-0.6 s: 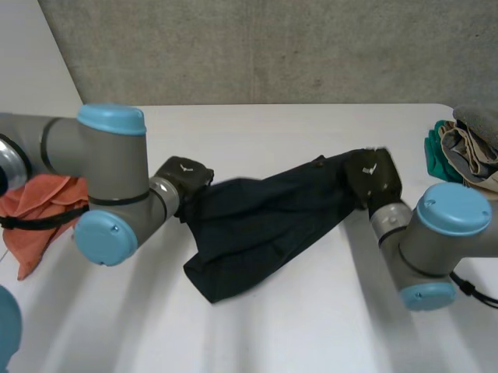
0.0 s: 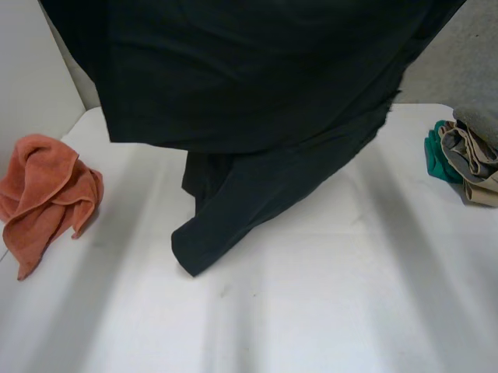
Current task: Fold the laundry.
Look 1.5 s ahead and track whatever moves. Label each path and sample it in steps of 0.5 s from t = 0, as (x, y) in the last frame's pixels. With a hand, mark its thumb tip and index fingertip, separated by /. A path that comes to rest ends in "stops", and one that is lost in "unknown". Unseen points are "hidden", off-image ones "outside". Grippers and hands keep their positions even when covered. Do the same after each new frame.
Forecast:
black shorts: (253, 98) (237, 174) (233, 199) (232, 204)
left robot hand: outside (136, 61)/(140, 45) (126, 101)/(130, 41) (155, 291)/(179, 217)
right robot hand: outside (340, 75)/(336, 54) (326, 103)/(319, 38) (341, 230)/(316, 177)

